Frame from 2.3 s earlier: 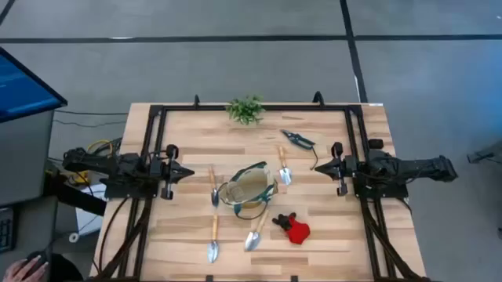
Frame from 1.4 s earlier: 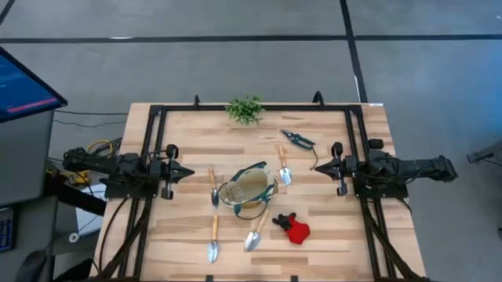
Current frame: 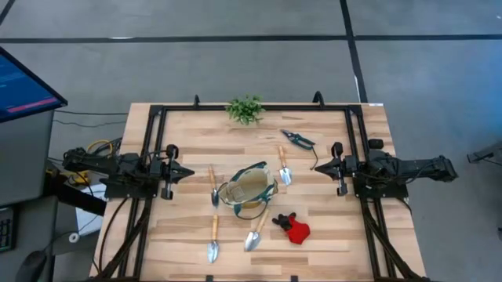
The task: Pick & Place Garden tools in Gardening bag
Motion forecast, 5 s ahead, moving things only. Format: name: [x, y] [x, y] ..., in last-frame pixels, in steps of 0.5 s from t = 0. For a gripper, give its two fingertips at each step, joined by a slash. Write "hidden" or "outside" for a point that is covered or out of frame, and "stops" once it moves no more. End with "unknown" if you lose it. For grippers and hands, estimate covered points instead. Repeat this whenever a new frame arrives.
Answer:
robot's left gripper: [195, 173]/[195, 173] [195, 173]/[195, 173] [195, 173]/[195, 173] [195, 173]/[195, 173] [194, 172]/[194, 172] [194, 170]/[194, 170] [194, 165]/[194, 165] [194, 164]/[194, 164] [193, 163]/[193, 164] [198, 168]/[198, 168] [211, 175]/[211, 175]
robot's right gripper: [314, 168]/[314, 168] [314, 168]/[314, 168] [314, 168]/[314, 168] [314, 168]/[314, 168] [314, 168]/[314, 168] [315, 165]/[315, 165] [315, 165]/[315, 165] [315, 165]/[315, 165] [316, 161]/[316, 161] [315, 155]/[315, 155] [308, 156]/[308, 156]

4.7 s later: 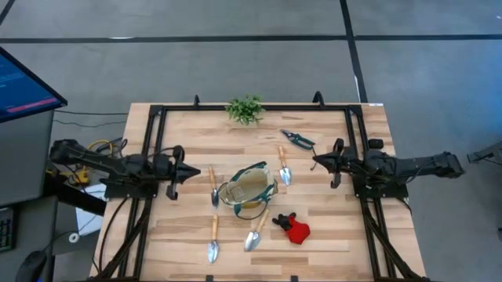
red and black gardening glove: [293, 228] [293, 228] [293, 228] [293, 228] [293, 228] [293, 228] [293, 228] [293, 228] [295, 230] [294, 225] [291, 214]
robot's left gripper: [202, 172]/[202, 172] [214, 181]/[214, 181] stops
robot's right gripper: [313, 157]/[313, 157] [304, 162]/[304, 162] [298, 164]/[298, 164] [296, 165]/[296, 165] [296, 190]/[296, 190] [296, 197]/[296, 196] [297, 218]/[296, 211] [288, 222]/[288, 218] [289, 228]/[289, 224] [289, 222]/[289, 222] [292, 208]/[292, 208]

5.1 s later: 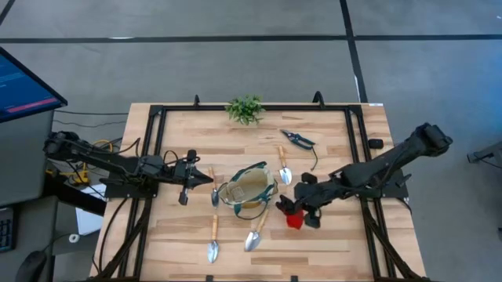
red and black gardening glove: [291, 212] [292, 201] [270, 185] [252, 177] [248, 177] [250, 178] [253, 181] [252, 184] [251, 188] stops
robot's right gripper: [294, 207]/[294, 207] [298, 196]/[298, 196] [273, 179]/[273, 179] [252, 169]/[252, 169] [253, 176]/[253, 176] [253, 173]/[253, 173] [256, 178]/[256, 178] [257, 179]/[256, 177] [264, 176]/[263, 168] [280, 168]/[280, 168] [284, 163]/[284, 163]

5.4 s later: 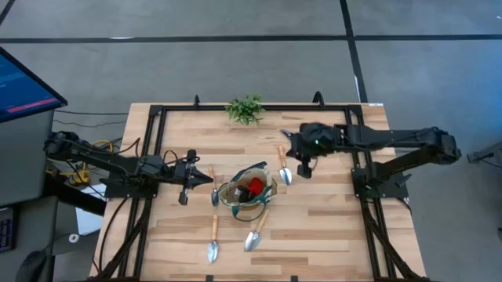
green pruning shears: [299, 140] [299, 140] [299, 140] [299, 140] [299, 140] [299, 140] [302, 134] [303, 126] [289, 130] [271, 141] [253, 152]
robot's left gripper: [213, 180]/[213, 180] [214, 169]/[214, 169] [214, 168]/[214, 168] [214, 168]/[214, 168] [214, 168]/[214, 168] [214, 168]/[214, 168] [214, 168]/[214, 168] [214, 168]/[214, 168] [214, 168]/[214, 168] [214, 168]/[214, 168] [210, 162]/[210, 162]
robot's right gripper: [287, 153]/[287, 153] [299, 138]/[299, 138] [299, 147]/[301, 143] [300, 148]/[304, 142] [299, 147]/[302, 142] [301, 152]/[303, 147] [303, 142]/[304, 140] [304, 134]/[306, 132] [291, 135]/[291, 133] [272, 150]/[272, 148] [260, 161]/[260, 158]

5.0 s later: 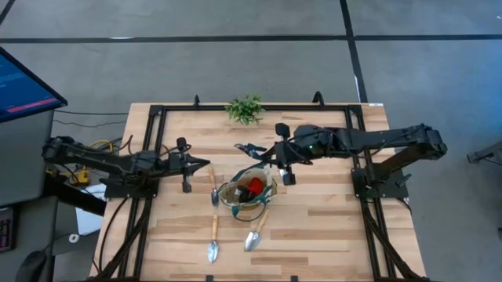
green pruning shears: [253, 152] [245, 165] [241, 179] [243, 183] [245, 184] [246, 184] [248, 189] stops
robot's left gripper: [210, 162]/[210, 162] [203, 167]/[203, 167] [203, 167]/[203, 167] [203, 167]/[203, 167] [203, 166]/[203, 167] [203, 167]/[203, 167] [203, 167]/[203, 167] [203, 167]/[203, 167] [203, 166]/[203, 167] [203, 167]/[203, 167] [205, 171]/[205, 171]
robot's right gripper: [260, 161]/[260, 158] [252, 172]/[251, 169] [251, 190]/[250, 187] [257, 189]/[256, 187] [260, 190]/[259, 188] [262, 190]/[261, 188] [261, 189]/[259, 182] [257, 185]/[255, 179] [246, 180]/[244, 174] [241, 182]/[239, 175] [240, 182]/[239, 175]

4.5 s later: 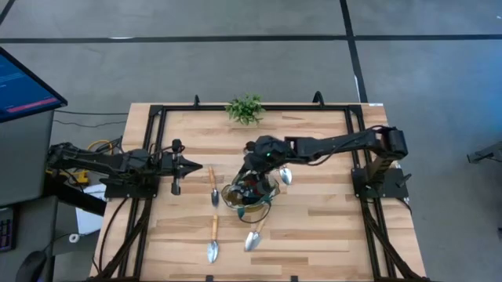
robot's left gripper: [203, 167]/[203, 167] [205, 171]/[205, 171] [224, 186]/[224, 186] [229, 189]/[229, 189] [227, 182]/[227, 182] [228, 183]/[227, 187] [228, 184]/[227, 192] [232, 184]/[231, 193] [233, 186]/[233, 193] [233, 189]/[233, 189] [235, 192]/[235, 192]
robot's right gripper: [241, 182]/[239, 175] [240, 182]/[239, 175] [256, 166]/[256, 164] [277, 159]/[277, 158] [283, 157]/[283, 157] stops

